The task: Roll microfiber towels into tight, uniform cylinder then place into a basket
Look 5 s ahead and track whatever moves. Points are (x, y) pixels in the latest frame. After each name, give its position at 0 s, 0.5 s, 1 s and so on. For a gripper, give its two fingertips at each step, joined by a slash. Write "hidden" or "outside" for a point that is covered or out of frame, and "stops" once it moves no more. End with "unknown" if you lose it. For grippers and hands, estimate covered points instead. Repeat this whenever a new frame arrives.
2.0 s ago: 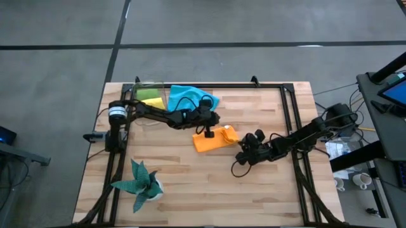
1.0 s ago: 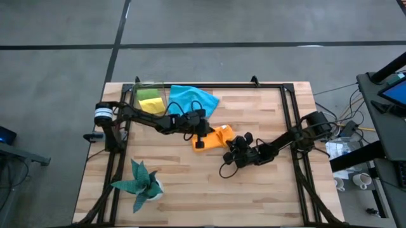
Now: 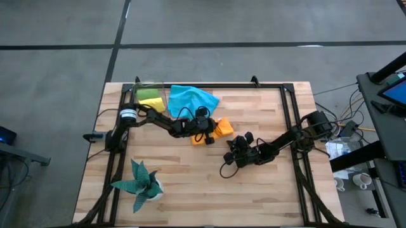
orange microfiber towel: (212, 132) (212, 131) (212, 130) (212, 131) (212, 131) (212, 131) (212, 131) (218, 132) (229, 133) (228, 136) (224, 137)
robot's left gripper: (218, 124)/(218, 124) (217, 121)/(217, 121) (222, 128)/(222, 128) (222, 133)/(222, 133) (221, 135)/(221, 135) (221, 135)/(221, 135) (221, 134)/(221, 134) (223, 131)/(223, 131) (232, 142)/(232, 142) (236, 136)/(236, 136) (236, 128)/(236, 128)
robot's right gripper: (227, 141)/(227, 141) (227, 141)/(227, 141) (230, 135)/(230, 135) (228, 130)/(228, 130) (230, 125)/(231, 125) (227, 127)/(232, 124) (223, 129)/(228, 127) (231, 128)/(231, 128) (255, 127)/(255, 127) (246, 128)/(246, 128) (240, 128)/(240, 128)

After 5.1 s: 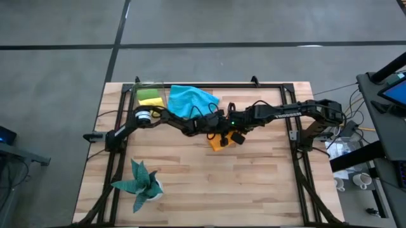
orange microfiber towel: (223, 137) (225, 134) (222, 134) (219, 134) (215, 134) (213, 134) (211, 134) (218, 133) (231, 131) (229, 132) (225, 134)
robot's left gripper: (237, 128)/(237, 128) (236, 124)/(236, 124) (233, 122)/(233, 122) (229, 118)/(229, 118) (219, 119)/(219, 119) (215, 121)/(215, 121) (218, 119)/(218, 119) (218, 111)/(218, 111) (222, 116)/(222, 116) (220, 118)/(220, 118) (218, 117)/(218, 117)
robot's right gripper: (240, 128)/(240, 128) (235, 129)/(235, 129) (235, 130)/(235, 130) (234, 130)/(234, 130) (229, 129)/(229, 129) (228, 128)/(228, 128) (225, 130)/(225, 130) (240, 126)/(240, 126) (256, 120)/(256, 120) (249, 120)/(249, 120) (239, 125)/(239, 125)

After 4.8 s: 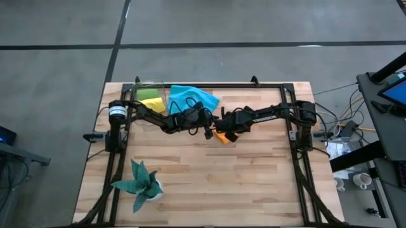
orange microfiber towel: (225, 134) (226, 136) (229, 138) (232, 138) (231, 138) (231, 137) (231, 137) (233, 137) (236, 136) (236, 136) (232, 136)
robot's left gripper: (219, 117)/(219, 117) (217, 116)/(217, 116) (210, 116)/(210, 116) (211, 116)/(211, 116) (216, 118)/(216, 118) (236, 123)/(236, 123) (233, 126)/(233, 126) (233, 125)/(233, 125) (232, 122)/(232, 122) stops
robot's right gripper: (240, 123)/(240, 123) (235, 127)/(236, 126) (233, 131)/(235, 126) (240, 134)/(242, 130) (237, 137)/(238, 133) (236, 137)/(237, 134) (235, 135)/(236, 132) (237, 128)/(238, 127) (246, 129)/(246, 129) (245, 129)/(245, 129) (242, 134)/(242, 134)

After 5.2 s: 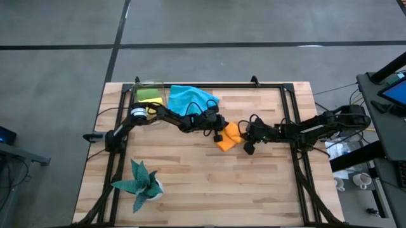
orange microfiber towel: (230, 136) (229, 136) (230, 135) (231, 134) (230, 133) (228, 131) (229, 131) (228, 131) (228, 131) (229, 132) (235, 128)
robot's right gripper: (240, 136)/(240, 136) (239, 134)/(239, 134) (240, 135)/(240, 135) (238, 137)/(238, 137) (234, 137)/(234, 137) (236, 146)/(236, 146) (244, 130)/(245, 129) (236, 129)/(241, 126) (232, 134)/(237, 132) (238, 134)/(238, 133) (250, 123)/(250, 123)

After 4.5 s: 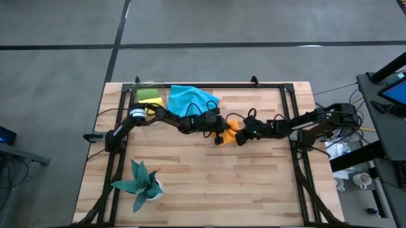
orange microfiber towel: (229, 132) (235, 128) (240, 124) (239, 124) (235, 126) (231, 128) (231, 128) (233, 127) (232, 127) stops
robot's left gripper: (230, 126)/(230, 126) (229, 129)/(229, 129) (228, 126)/(228, 126) (216, 115)/(216, 115) (210, 110)/(210, 110) (210, 108)/(210, 108) (209, 111)/(209, 111) (213, 111)/(213, 111) (214, 122)/(214, 122) (206, 106)/(206, 106) (210, 109)/(210, 109)
robot's right gripper: (238, 134)/(238, 133) (250, 123)/(250, 123) (254, 124)/(254, 124) (248, 127)/(248, 127) (243, 128)/(243, 128) (237, 133)/(237, 133) (241, 129)/(241, 129) (240, 126)/(240, 126) (239, 126)/(239, 126) (239, 130)/(239, 130) (241, 129)/(241, 129)

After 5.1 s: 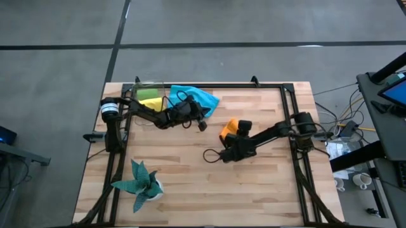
orange microfiber towel: (230, 130) (227, 130) (226, 131) (227, 133) (228, 135) (229, 133) (238, 123) (244, 117) stops
blue microfiber towel: (191, 102) (191, 102) (191, 102) (191, 102) (191, 102) (191, 102) (191, 102) (191, 102) (192, 102) (202, 102) (205, 102)
clear plastic basket: (150, 104) (150, 104) (150, 104) (150, 104) (150, 104) (150, 104) (150, 104) (150, 104) (151, 106) (166, 109) (170, 110)
green folded towel: (148, 95) (148, 95) (148, 95) (148, 95) (148, 95) (148, 95) (148, 95) (148, 95) (149, 96) (169, 99) (173, 100)
yellow folded towel: (152, 106) (152, 106) (152, 106) (152, 106) (152, 106) (152, 106) (152, 106) (152, 106) (153, 108) (169, 112) (172, 113)
robot's left gripper: (210, 109)/(210, 109) (220, 115)/(220, 115) (228, 118)/(228, 118) (231, 125)/(231, 125) (234, 117)/(234, 117) (225, 114)/(225, 114) (201, 106)/(201, 106) (200, 108)/(200, 108) (207, 121)/(207, 121) (217, 124)/(217, 124) (214, 118)/(214, 118)
robot's right gripper: (240, 130)/(240, 129) (236, 132)/(236, 131) (233, 132)/(233, 132) (233, 134)/(233, 134) (234, 134)/(234, 134) (235, 134)/(235, 134) (246, 125)/(246, 124) (250, 119)/(250, 119) (245, 121)/(245, 121) stops

